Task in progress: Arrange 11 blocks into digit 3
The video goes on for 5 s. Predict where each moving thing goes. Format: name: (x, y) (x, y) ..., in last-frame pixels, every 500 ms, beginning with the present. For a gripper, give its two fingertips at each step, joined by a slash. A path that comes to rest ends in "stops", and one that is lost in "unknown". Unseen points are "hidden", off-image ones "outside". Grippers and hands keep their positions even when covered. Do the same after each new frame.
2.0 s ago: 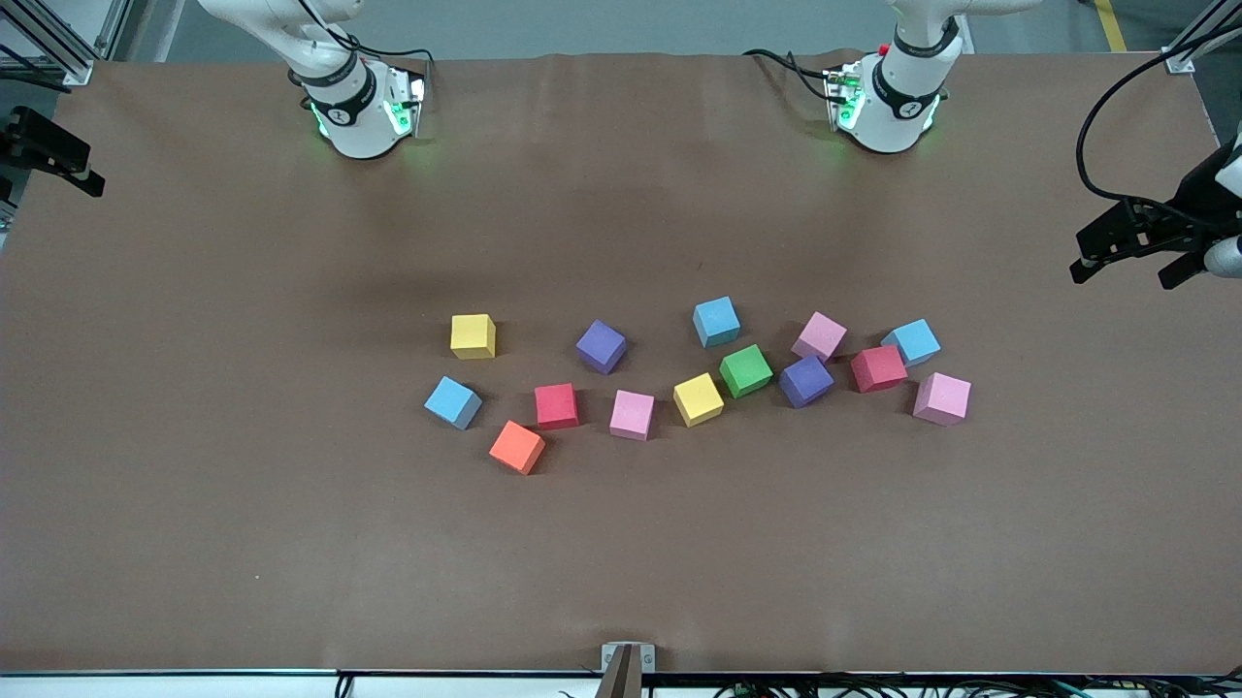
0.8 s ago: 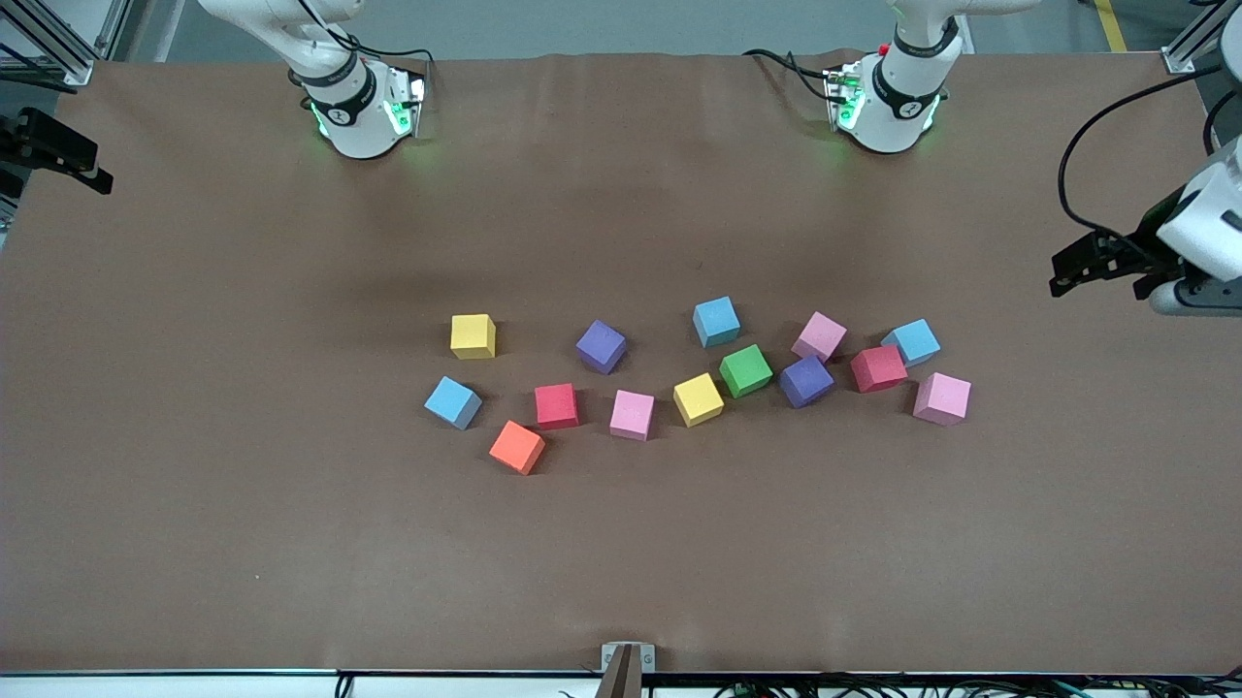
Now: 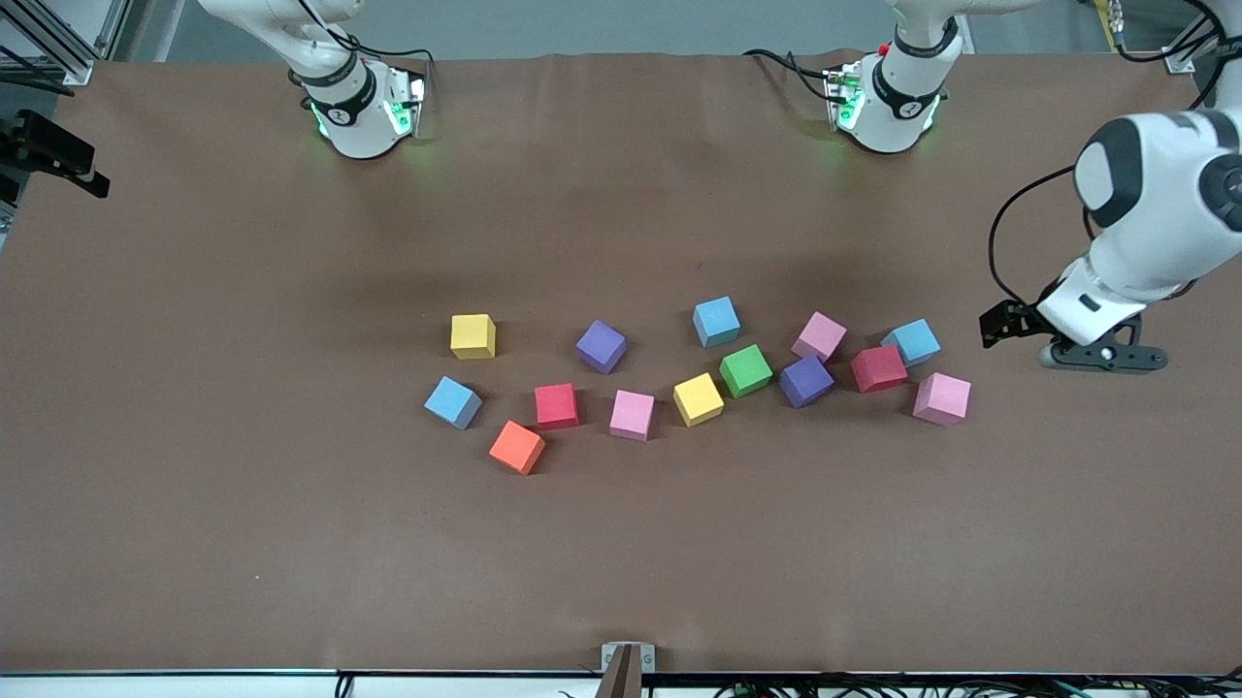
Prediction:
pink cube: (941, 397) (941, 397) (941, 397) (941, 397) (941, 396) (940, 388) (874, 349) (755, 286) (647, 230) (631, 238) (625, 241)
robot's left gripper: (990, 344)/(1054, 347) (956, 372)/(1014, 384) (939, 385)/(992, 399) (929, 391)/(982, 405) (929, 397)/(965, 407) (944, 401)/(976, 408) (843, 329)/(877, 333) (697, 257)/(728, 257) (635, 226)/(663, 226) (619, 236)/(646, 236) (611, 241)/(637, 241)
robot's right gripper: (20, 193)/(105, 190) (18, 194)/(103, 190) (17, 193)/(102, 190) (10, 209)/(95, 208) (14, 251)/(95, 253) (65, 316)/(136, 322) (187, 290)/(242, 325) (294, 276)/(336, 325) (414, 312)/(437, 368) (486, 340)/(498, 395) (538, 355)/(549, 405)

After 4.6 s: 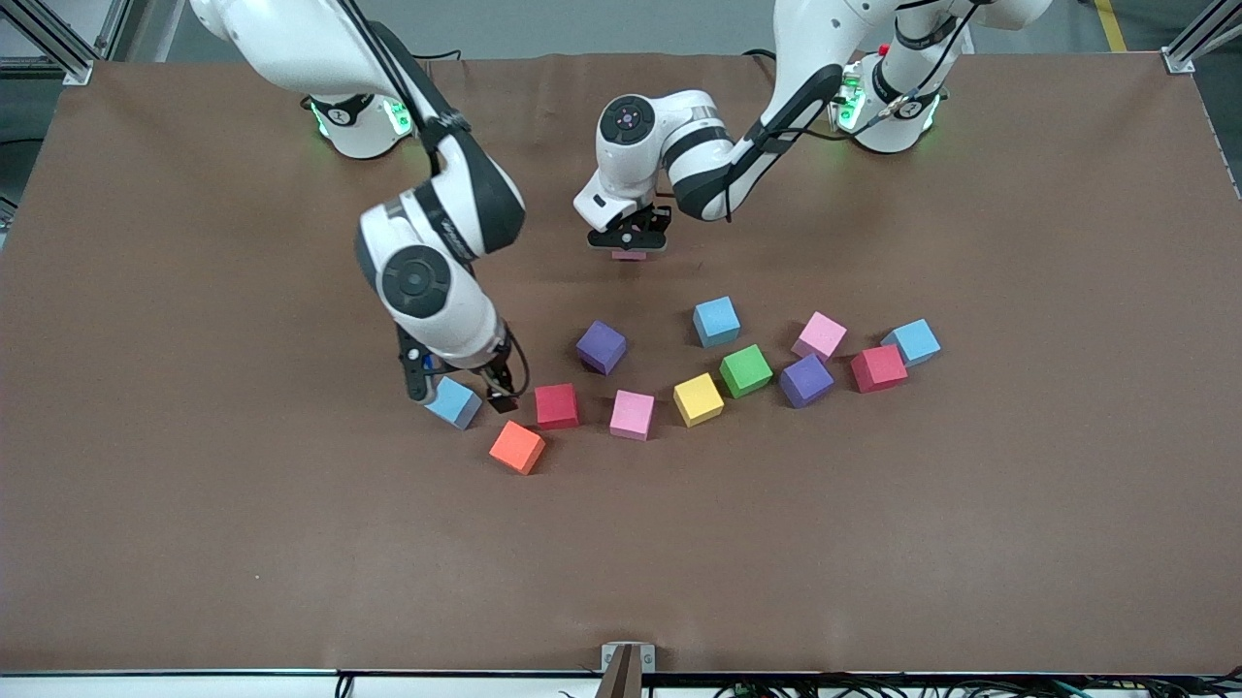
red cube: (557, 405) (557, 405) (557, 405) (557, 405) (556, 404) (550, 392) (527, 337) (537, 278) (555, 257) (568, 251) (576, 247)
light blue cube: (716, 322) (716, 322) (716, 322) (716, 322) (716, 322) (716, 322) (716, 322) (716, 322) (716, 322) (716, 322) (708, 296)
robot's left gripper: (617, 236)/(644, 237) (611, 241)/(637, 242) (607, 244)/(633, 244) (602, 244)/(634, 245) (594, 244)/(643, 244) (638, 270)/(689, 261) (683, 300)/(732, 285) (689, 312)/(736, 297) (699, 329)/(745, 315) (706, 330)/(733, 319) (701, 305)/(720, 286)
robot's right gripper: (496, 342)/(508, 396) (541, 357)/(551, 407) (547, 370)/(554, 420) (544, 376)/(551, 426) (546, 381)/(552, 428) (546, 388)/(549, 418) (511, 324)/(514, 355) (529, 256)/(532, 284) (551, 243)/(553, 269) (559, 240)/(562, 266) (567, 236)/(570, 262)

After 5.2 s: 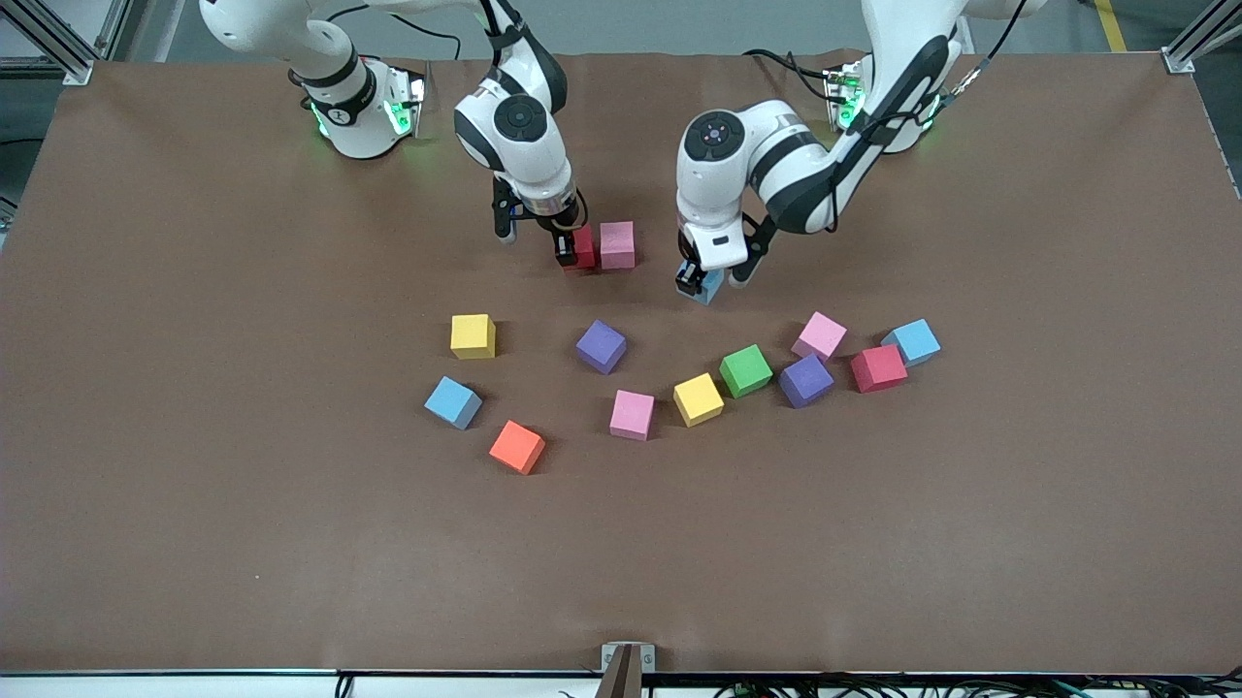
light blue cube: (702, 281) (681, 259) (665, 244) (658, 243) stops
robot's left gripper: (696, 291)/(710, 269) (681, 261)/(683, 236) (665, 255)/(666, 230) (657, 250)/(658, 225) (655, 252)/(655, 227) (653, 253)/(653, 228) (653, 256)/(653, 231) (655, 260)/(655, 235) (654, 261)/(654, 234) (652, 268)/(652, 229) (658, 273)/(657, 229)
robot's right gripper: (569, 236)/(571, 261) (574, 237)/(576, 263) (574, 238)/(577, 264) (577, 239)/(578, 264) (576, 236)/(578, 269) (576, 232)/(579, 273) (576, 214)/(580, 258) (559, 231)/(574, 277) (565, 292)/(598, 328) (569, 322)/(608, 353) (578, 320)/(617, 349)

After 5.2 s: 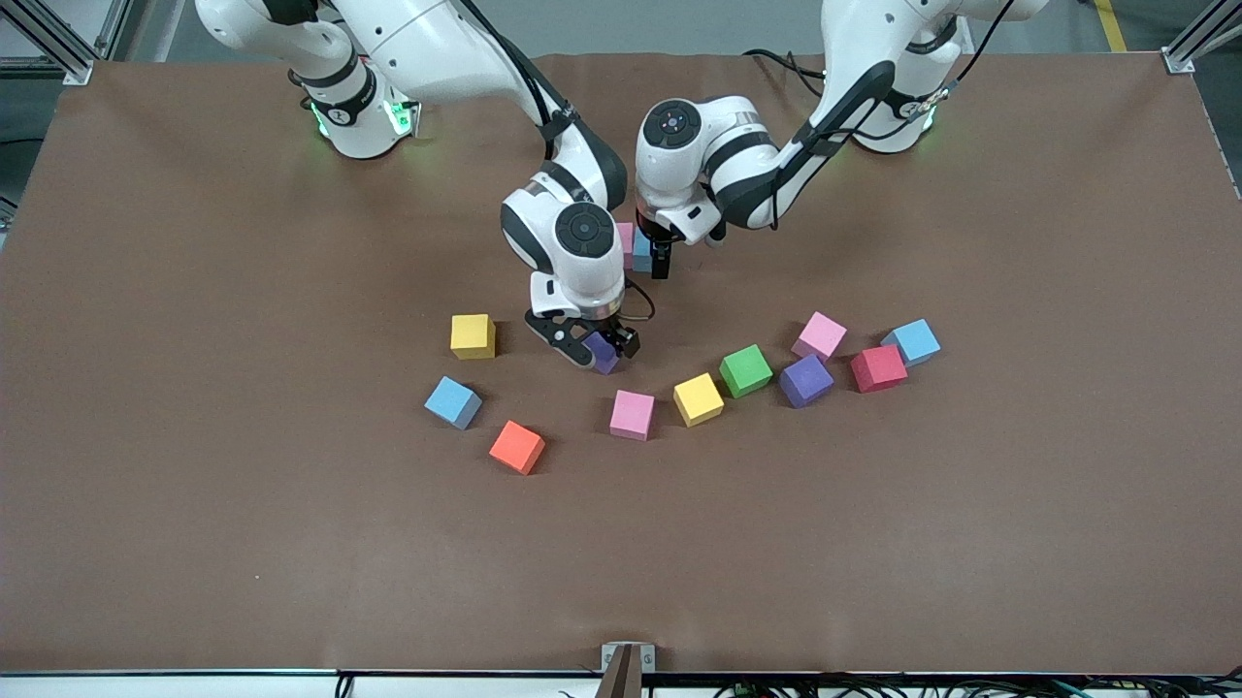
purple cube: (602, 347) (600, 348) (598, 349) (589, 339) (585, 308) (581, 293) (581, 289) stops
robot's left gripper: (659, 273)/(658, 229) (667, 281)/(666, 236) (708, 316)/(711, 269) (768, 339)/(790, 292) (813, 347)/(841, 304) (813, 338)/(842, 300) (807, 340)/(836, 304) (808, 345)/(834, 307) (806, 353)/(830, 314) (814, 358)/(836, 322) (817, 355)/(831, 331)
robot's right gripper: (581, 323)/(620, 352) (580, 332)/(615, 358) (586, 342)/(609, 358) (572, 339)/(600, 344) (566, 304)/(594, 305) (564, 291)/(591, 291) (564, 290)/(591, 288) (566, 287)/(593, 286) stops

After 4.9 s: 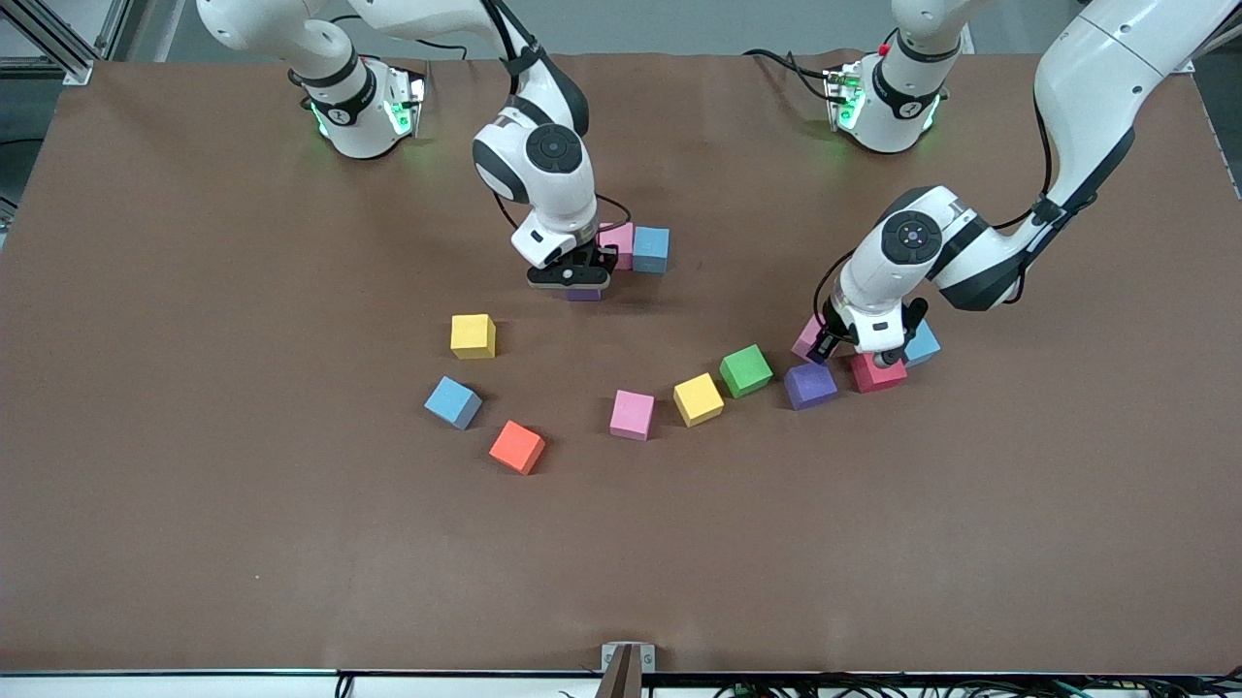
pink cube: (817, 339) (819, 348) (813, 358) (799, 359) (782, 356) stops
purple cube: (809, 384) (809, 390) (803, 405) (795, 406) stops
robot's left gripper: (816, 355)/(832, 329) (820, 363)/(830, 339) (814, 375)/(823, 350) (805, 377)/(812, 349) (777, 369)/(785, 340) (779, 371)/(786, 341) (787, 379)/(793, 348) stops

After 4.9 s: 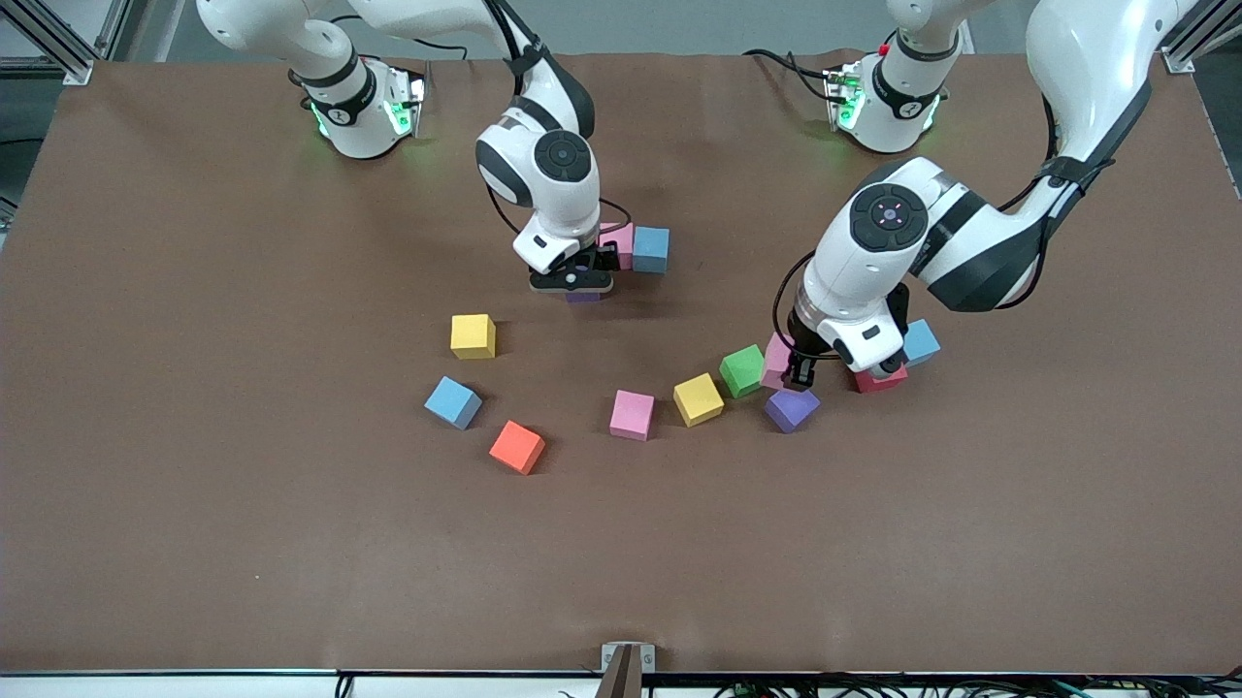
yellow cube: (472, 335) (472, 335) (472, 335) (472, 335) (472, 335) (472, 335) (488, 335) (508, 334) (541, 330) (572, 324) (582, 321)
robot's right gripper: (551, 277)/(600, 276) (506, 298)/(558, 306) (436, 334)/(486, 339) (435, 334)/(485, 338) (438, 335)/(487, 338) (446, 337)/(486, 339) (450, 338)/(484, 340) (469, 338)/(496, 339) (519, 330)/(546, 330) (559, 324)/(586, 325) (565, 318)/(592, 319)

